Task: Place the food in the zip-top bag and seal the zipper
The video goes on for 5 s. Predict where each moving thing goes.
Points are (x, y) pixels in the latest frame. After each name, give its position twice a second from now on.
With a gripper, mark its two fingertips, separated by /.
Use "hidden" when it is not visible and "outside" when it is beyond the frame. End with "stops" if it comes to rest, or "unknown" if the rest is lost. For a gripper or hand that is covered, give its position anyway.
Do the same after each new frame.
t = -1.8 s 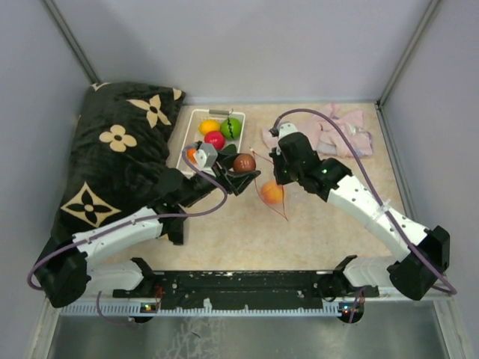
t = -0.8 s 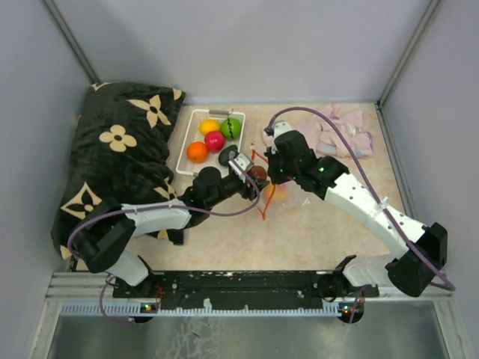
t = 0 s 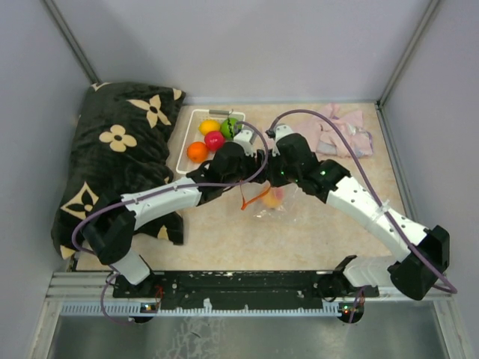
clear zip-top bag with orange zipper: (270, 190) (269, 190) (262, 184) (264, 186) (266, 186) (266, 180) (269, 177) (277, 179) (280, 175) (288, 172) (287, 173)
round brown fruit: hidden hidden hidden (261, 178) (267, 178) (269, 171) (271, 173) (272, 173) (275, 171) (284, 169) (283, 171)
yellow-pink peach: (272, 197) (272, 198) (263, 195) (267, 198) (267, 197) (265, 189) (269, 190) (277, 191) (282, 189) (290, 186) (290, 187)
robot's left gripper: (258, 166)/(272, 170) (254, 169)/(272, 173) (241, 172)/(259, 177) (236, 185)/(252, 189) (251, 192)/(251, 192) (247, 170)/(247, 170) (249, 173)/(252, 174) (244, 165)/(258, 170) (218, 150)/(234, 151) (217, 156)/(236, 158) (216, 152)/(233, 155)
robot's right gripper: (266, 176)/(266, 176) (267, 177)/(267, 177) (266, 175)/(267, 175) (266, 174)/(266, 174) (270, 174)/(271, 174) (295, 165)/(295, 165) (294, 166)/(294, 165) (288, 164)/(288, 164) (289, 160)/(289, 160) (297, 157)/(297, 156) (297, 157)/(297, 157)

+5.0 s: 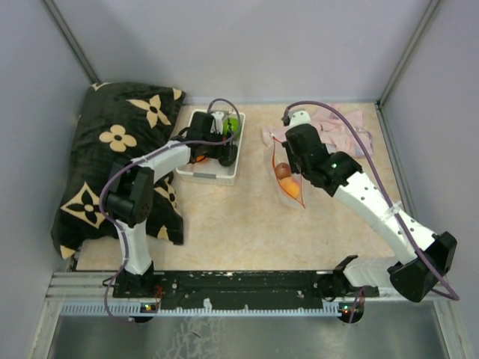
clear zip-top bag with orange zipper: (287, 173) (287, 173) (287, 173) (286, 173) (282, 172) (274, 174) (270, 175) (269, 179) (267, 178) (269, 180) (273, 181)
round brown fruit: (283, 171) (283, 171) (282, 173) (282, 172) (278, 172) (273, 173) (274, 176) (279, 177) (279, 178) (281, 180) (278, 175)
yellow-pink peach: (290, 187) (290, 187) (290, 188) (289, 187) (285, 186) (279, 187) (277, 188) (280, 190) (279, 191) (281, 192) (283, 191)
dark green avocado: (228, 154) (228, 155) (227, 156) (225, 155) (233, 154) (249, 161) (253, 162) (254, 168) (263, 188) (264, 191) (268, 194)
robot's left gripper: (217, 152)/(233, 155) (221, 157)/(236, 160) (221, 159)/(234, 161) (219, 161)/(231, 162) (234, 160)/(244, 163) (250, 166)/(259, 170) (254, 168)/(263, 169) (250, 176)/(261, 175) (251, 174)/(265, 173) (244, 173)/(261, 173) (222, 157)/(243, 160)
robot's right gripper: (297, 157)/(297, 157) (296, 158)/(296, 157) (295, 158)/(296, 158) (295, 158)/(295, 158) (288, 158)/(289, 158) (275, 159)/(275, 158) (267, 160)/(268, 160) (270, 158)/(270, 158) (269, 159)/(269, 159) (271, 160)/(272, 160) (275, 162)/(275, 162)

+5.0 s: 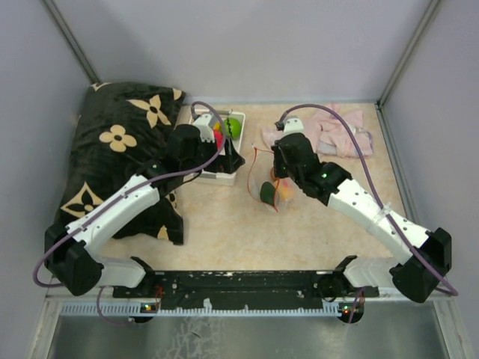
orange fruit: hidden (198, 153) (198, 153) (199, 154) (201, 156) (200, 156) (204, 159) (219, 170) (244, 177) (260, 182) (263, 176)
robot's left gripper: (221, 157)/(242, 160) (189, 146)/(213, 146) (188, 143)/(210, 146) (191, 150)/(211, 154) (193, 155)/(212, 158) (192, 155)/(211, 155) (197, 157)/(214, 154) (215, 168)/(228, 168) (245, 171)/(256, 177) (257, 175)/(271, 182) (258, 171)/(275, 177)

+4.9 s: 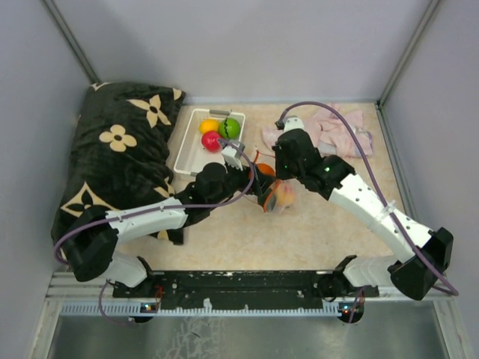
clear zip-top bag with orange zipper: (273, 185) (274, 186) (275, 188) (275, 189) (276, 190) (285, 183) (293, 185) (301, 188) (301, 192) (299, 197) (295, 198)
round brown fruit: hidden hidden hidden hidden (285, 179) hidden hidden hidden hidden hidden (309, 191)
yellow-pink peach: (284, 196) (285, 196) (289, 196) (290, 196) (288, 199) (271, 204) (294, 208) (318, 212) stops
dark green avocado: (267, 200) (268, 200) (273, 203) (275, 203) (275, 206) (278, 202) (290, 205) (301, 208) (302, 211) (299, 213) (295, 214)
orange fruit: (263, 176) (267, 177) (276, 182) (274, 182) (275, 185) (271, 193) (288, 192) (306, 192) (309, 192) (307, 193) (292, 192)
robot's left gripper: (257, 171)/(274, 177) (258, 171)/(277, 178) (252, 169)/(271, 177) (240, 184)/(259, 189) (254, 199)/(254, 199) (284, 171)/(284, 171) (292, 179)/(292, 179) (281, 177)/(282, 178) (267, 171)/(278, 175) (238, 152)/(258, 156) (210, 150)/(231, 149)
robot's right gripper: (277, 167)/(277, 167) (277, 167)/(278, 167) (281, 168)/(282, 168) (280, 167)/(281, 167) (285, 169)/(286, 169) (324, 166)/(325, 166) (344, 165)/(345, 164) (327, 168)/(328, 167) (322, 168)/(323, 168) (317, 166)/(318, 166) (306, 167)/(311, 166)

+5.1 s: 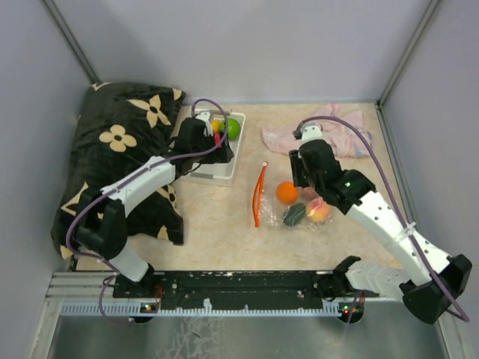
clear zip-top bag with orange zipper: (293, 198) (293, 200) (293, 200) (292, 200) (290, 198) (285, 196) (287, 194) (289, 192) (293, 185) (301, 174) (306, 186)
round brown fruit: (309, 191) hidden hidden hidden hidden hidden hidden hidden hidden (299, 165) hidden
yellow-pink peach: (318, 211) (318, 212) (317, 212) (317, 212) (317, 210) (311, 208) (307, 206) (304, 204) (302, 198) (305, 191) (324, 204)
dark green avocado: (294, 215) (294, 215) (294, 215) (296, 214) (297, 213) (292, 212) (291, 210) (291, 209) (291, 202) (297, 194) (312, 206)
orange fruit: (287, 192) (276, 203) (276, 203) (278, 204) (280, 201) (284, 196) (284, 193) (285, 191) (289, 182) (298, 173) (307, 189)
robot's left gripper: (210, 155)/(231, 154) (203, 166)/(223, 163) (200, 179)/(219, 176) (204, 180)/(222, 177) (224, 189)/(242, 190) (243, 193)/(258, 195) (261, 192)/(261, 192) (273, 182)/(273, 182) (280, 170)/(280, 170) (284, 157)/(284, 157) (274, 168)/(279, 170)
robot's right gripper: (294, 172)/(303, 170) (258, 177)/(279, 170) (252, 191)/(271, 182) (271, 186)/(277, 183) (280, 178)/(280, 178) (284, 176)/(285, 176) (289, 176)/(292, 175) (296, 174)/(303, 173) (316, 169)/(316, 169) (331, 168)/(331, 168) (324, 166)/(325, 166)

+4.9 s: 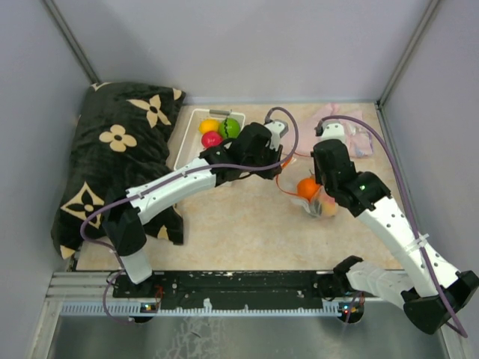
round brown fruit: hidden (296, 182) (312, 177) (312, 177) (310, 177) (311, 176) (311, 176) (311, 176) (311, 176) hidden hidden
yellow-pink peach: (326, 205) (313, 197) (328, 195) (328, 196) stops
orange fruit: (308, 188) (296, 191) (310, 189) (310, 188) (307, 187) stops
red apple: (212, 141) hidden (212, 141) (212, 142) (212, 143) (213, 144) (211, 147) (218, 150) (246, 163) (267, 174) (287, 176)
robot's left gripper: (277, 168)/(280, 170) (254, 151)/(269, 156) (205, 140)/(228, 140) (196, 140)/(218, 140) (201, 137)/(220, 143) (208, 140)/(223, 148) (202, 143)/(219, 149) (212, 154)/(228, 157) (242, 161)/(256, 172) (267, 169)/(276, 186) (287, 165)/(299, 183)
robot's right gripper: (325, 167)/(325, 166) (323, 163)/(323, 163) (325, 161)/(326, 161) (324, 162)/(325, 162) (322, 162)/(322, 162) (320, 162)/(320, 162) (319, 164)/(319, 164) (318, 164)/(318, 164) (315, 165)/(315, 165) (311, 166)/(311, 166) (309, 167)/(309, 166)

